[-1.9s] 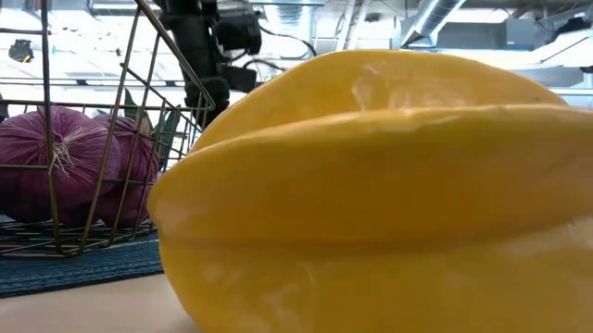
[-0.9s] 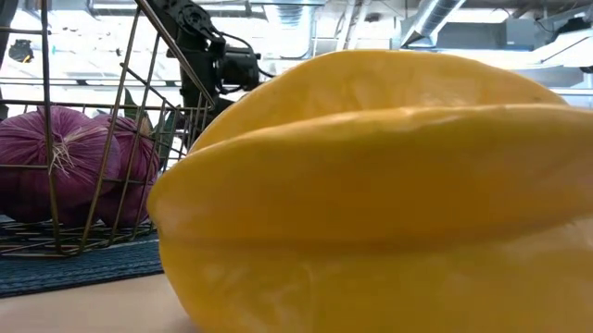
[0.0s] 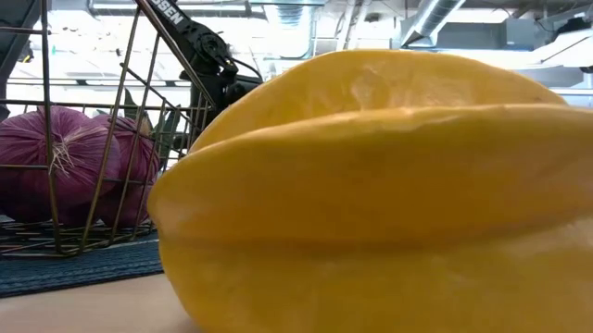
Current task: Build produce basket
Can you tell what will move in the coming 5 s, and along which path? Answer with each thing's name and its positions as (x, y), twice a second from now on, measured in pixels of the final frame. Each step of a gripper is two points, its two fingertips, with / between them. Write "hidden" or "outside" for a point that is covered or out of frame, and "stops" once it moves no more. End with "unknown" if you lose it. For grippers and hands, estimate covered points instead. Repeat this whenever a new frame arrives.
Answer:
wire basket: (65, 143) (65, 143) (65, 143) (65, 143) (66, 143) (70, 143) (84, 139) (93, 137) stops
bunch of purple onions: (72, 167) (72, 167) (72, 167) (72, 167) (69, 169) (68, 172) (79, 173) (85, 172) stops
red chili pepper: hidden hidden hidden hidden hidden (7, 219) (24, 219) (37, 219) stops
light green gourd: hidden hidden (232, 70) (138, 69) (93, 88) (115, 120) (147, 133) (172, 145) stops
robot's left gripper: (208, 194)/(201, 196) (212, 174)/(209, 174) (224, 73)/(221, 58) (125, 37)/(119, 13) (108, 113)/(92, 85) (119, 134)/(97, 114) (128, 140)/(113, 96) (215, 73)/(209, 24) (235, 51)/(250, 49) (232, 65)/(240, 65) (244, 64)/(249, 60)
robot's right gripper: outside outside outside outside outside outside outside outside (436, 10)/(448, 28) (579, 50)/outside outside

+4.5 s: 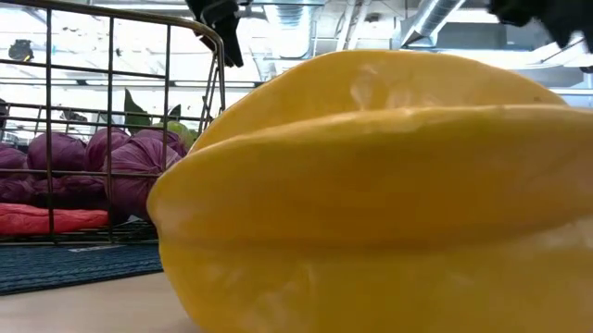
robot's left gripper: (232, 65)/(240, 65) (244, 64)/(249, 60) stops
robot's right gripper: (579, 50)/outside outside outside outside outside outside outside outside outside outside outside

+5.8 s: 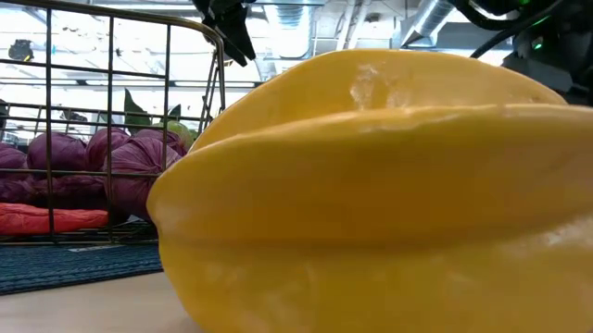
wire basket: (93, 137) (93, 137) (93, 137) (93, 137) (93, 137) (90, 137) (77, 136) (65, 135) stops
bunch of purple onions: (85, 172) (85, 172) (85, 172) (85, 172) (85, 172) (83, 172) (70, 173) (57, 174) stops
red chili pepper: (37, 219) (37, 219) (37, 219) (37, 219) (37, 219) (35, 219) (22, 220) (9, 221) stops
light green gourd: (172, 145) (172, 145) (172, 145) (172, 145) (172, 145) (167, 145) (143, 145) (119, 144) stops
orange carrot: hidden hidden hidden (377, 63) (312, 60) (260, 57) (256, 67) (251, 77) (250, 49) (241, 30) hidden
robot's left gripper: (246, 64)/(253, 58) (252, 61)/(259, 52) outside outside outside outside outside outside outside outside outside
robot's right gripper: outside (573, 264)/(590, 266) (419, 129)/(428, 133) (344, 19)/(348, 25) (269, 31)/(272, 42) (215, 38)/(218, 49) (181, 77)/(186, 88) (215, 62)/(218, 71) (216, 27)/(219, 37) outside/(199, 1) outside

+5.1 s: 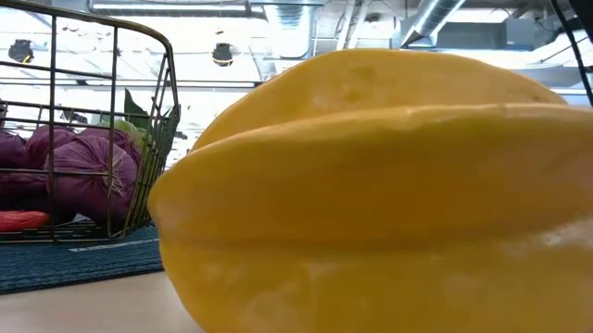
wire basket: (65, 135) (69, 135) (97, 137) (109, 138) (101, 137) stops
bunch of purple onions: (57, 174) (63, 174) (89, 173) (101, 173) (96, 173) stops
red chili pepper: (9, 221) (14, 221) (44, 218) (59, 217) (53, 218) (45, 218) stops
light green gourd: (119, 144) (124, 145) (152, 148) (157, 148) (138, 145) hidden hidden hidden hidden hidden hidden
orange carrot: hidden (138, 36) (174, 81) (180, 108) (144, 130) (95, 165) (72, 182) stops
robot's left gripper: outside outside outside outside outside outside (269, 85)/(265, 81) (314, 154)/(303, 163) (307, 180)/(296, 184) (297, 194)/(287, 196) (295, 198)/(290, 202)
robot's right gripper: outside outside (148, 64)/(156, 74) (132, 26)/(138, 41) (133, 20)/(156, 71) (242, 9)/(256, 40) outside outside outside outside outside

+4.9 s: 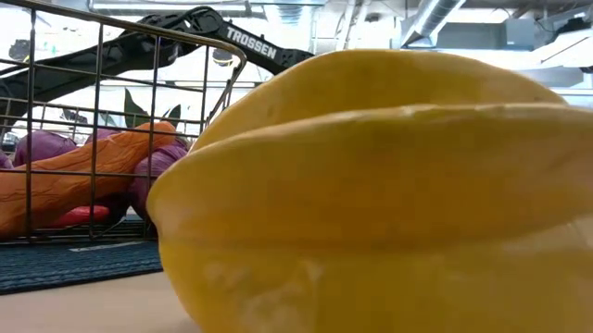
red chili pepper: (42, 217) (42, 217) (42, 217) (42, 217) (41, 217) (38, 217) (35, 217) (30, 219) stops
orange carrot: (72, 182) (72, 182) (72, 182) (72, 182) (71, 182) (66, 180) (61, 178) stops
green pod-shaped vegetable: hidden hidden (233, 42) (124, 13) hidden hidden (57, 86) hidden hidden hidden hidden
robot's left gripper: (297, 199)/(289, 203) (285, 155)/(285, 155) (255, 25)/(256, 22) (90, 5)/outside outside (35, 85)/(25, 80) (73, 90)/(63, 79) (87, 83)/(70, 52) (137, 33)/outside stops

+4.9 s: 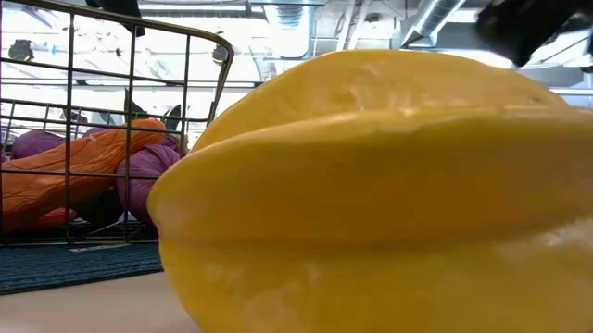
bunch of thin green stalks: hidden hidden hidden hidden hidden (489, 14) (358, 13) (335, 17) (330, 17) (336, 16) (354, 13)
robot's left gripper: (140, 33)/(131, 1) (142, 32)/outside (147, 28)/outside (155, 21)/outside (175, 10)/outside outside outside outside outside outside outside

